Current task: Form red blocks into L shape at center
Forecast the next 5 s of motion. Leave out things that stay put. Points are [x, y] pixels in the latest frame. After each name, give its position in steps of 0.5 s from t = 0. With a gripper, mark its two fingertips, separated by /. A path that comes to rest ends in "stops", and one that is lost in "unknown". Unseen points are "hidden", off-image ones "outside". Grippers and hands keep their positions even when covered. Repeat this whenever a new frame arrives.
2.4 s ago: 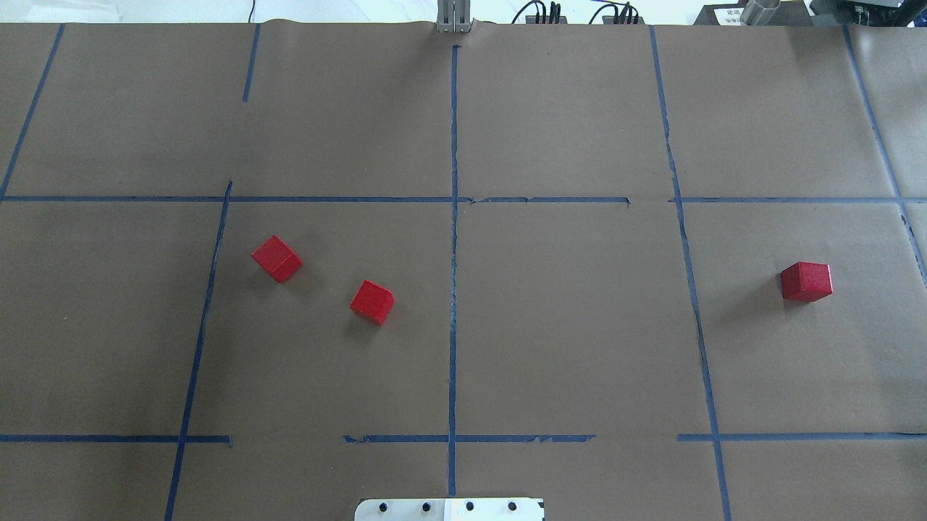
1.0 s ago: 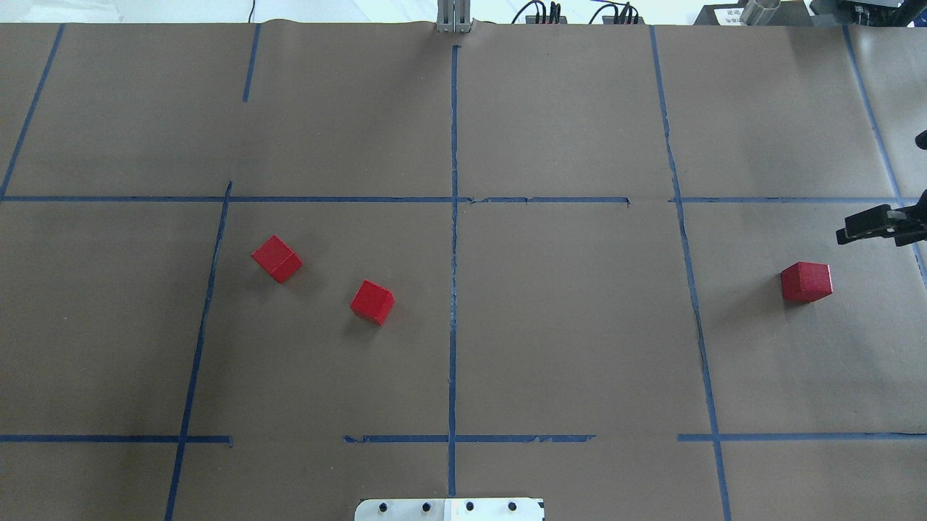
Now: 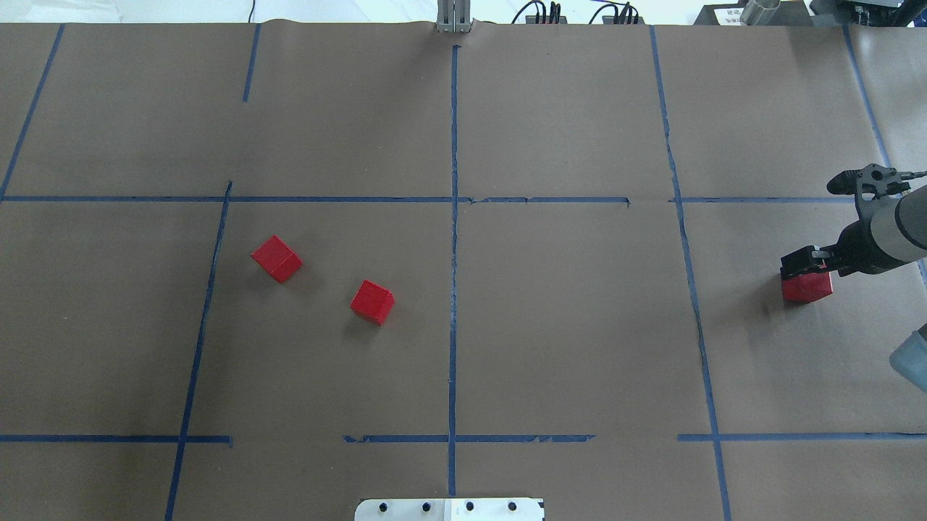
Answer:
red cube: [805, 282] [805, 282] [802, 281] [775, 267] [703, 247] [597, 266] [491, 285] [448, 298] stops
robot's right gripper: [782, 275]/[835, 272] [783, 282]/[836, 279] [781, 286]/[831, 282] [766, 272]/[796, 269] [687, 237]/[717, 233] [552, 252]/[585, 249] [438, 280]/[471, 282] [430, 297]/[462, 299] stops

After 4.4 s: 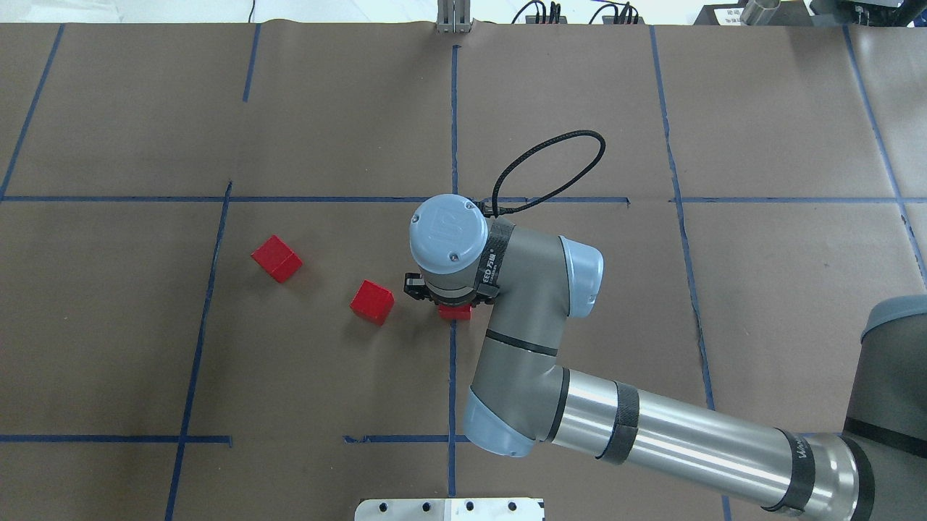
robot's left gripper: outside outside outside outside outside outside outside [70, 173]/[111, 198] [216, 219]/[263, 242] [309, 269]/[360, 288] [331, 282]/[384, 298]
robot's right gripper: [439, 300]/[471, 302] [437, 301]/[468, 302] [429, 300]/[474, 303] [420, 284]/[476, 287] [487, 202]/[547, 201] [690, 132]/[744, 116] outside outside outside outside outside

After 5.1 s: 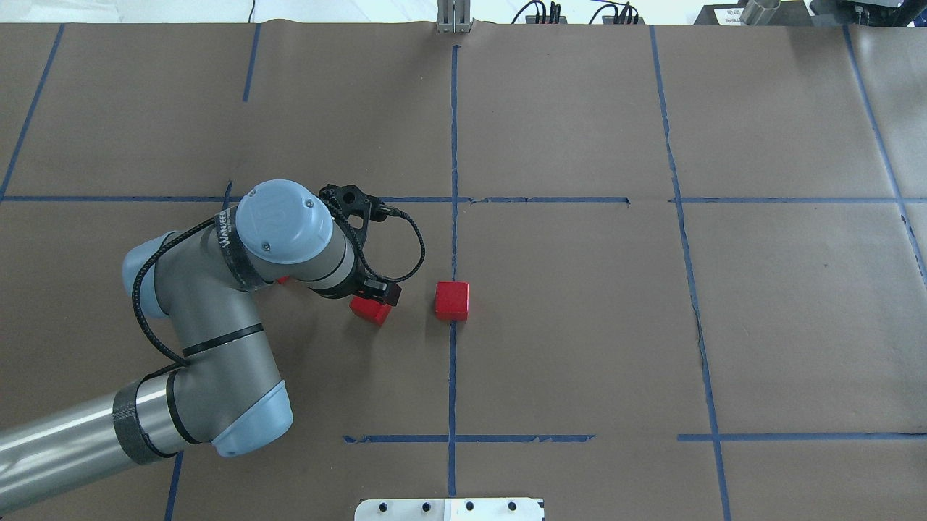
red cube: [372, 302] [372, 302] [372, 302] [374, 302] [370, 278] [390, 259] [430, 257] [449, 259] [451, 264] stops
robot's left gripper: [333, 283]/[385, 299] [346, 290]/[398, 304] [349, 298]/[400, 312] [356, 301]/[397, 313] [354, 273]/[385, 279] [383, 246]/[415, 247] [425, 248]/[456, 247] [437, 264]/[468, 264] stops

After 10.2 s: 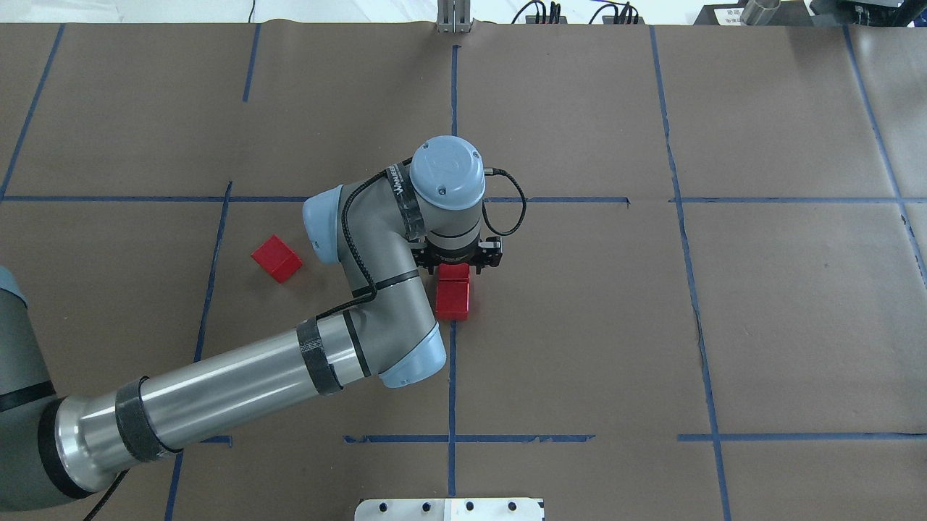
red cube: [277, 259] [277, 259] [277, 259] [277, 259] [277, 259] [277, 259] [277, 259] [278, 260] [283, 256] [295, 247] [311, 239]
robot's left gripper: [435, 269]/[478, 269] [418, 234]/[473, 234] [325, 204]/[375, 219] [279, 211]/[317, 241] [269, 220]/[308, 248] [263, 228]/[303, 253] [265, 238]/[306, 263] [266, 244]/[304, 267] [273, 252]/[298, 267] [284, 239]/[317, 246] [295, 243]/[328, 226]

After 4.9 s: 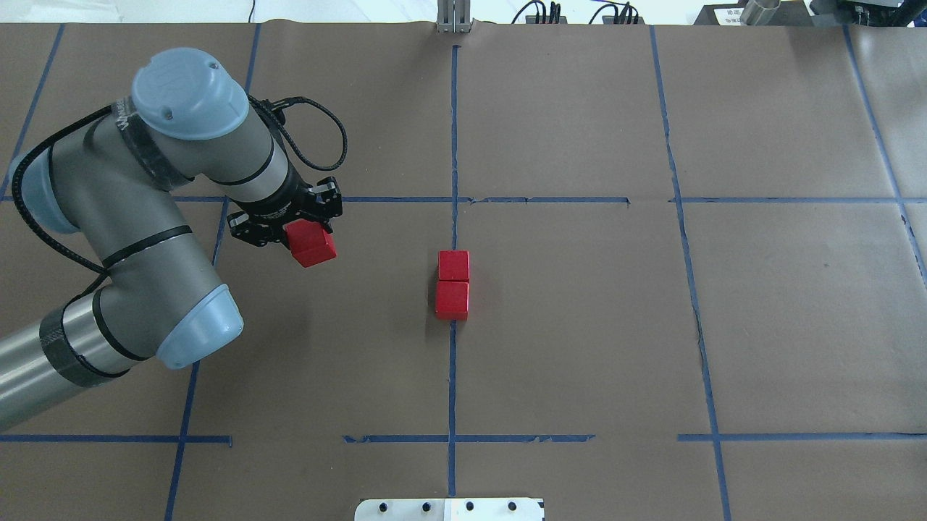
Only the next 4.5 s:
red cube: [309, 240] [323, 230] [351, 231] [387, 246] [410, 255] [419, 263] stops
robot's left gripper: [294, 243]/[328, 230] [309, 245]/[329, 215] [344, 251]/[346, 218] [384, 263]/[382, 232] [410, 270]/[408, 240] [415, 278]/[414, 248] [417, 286]/[416, 256] stops

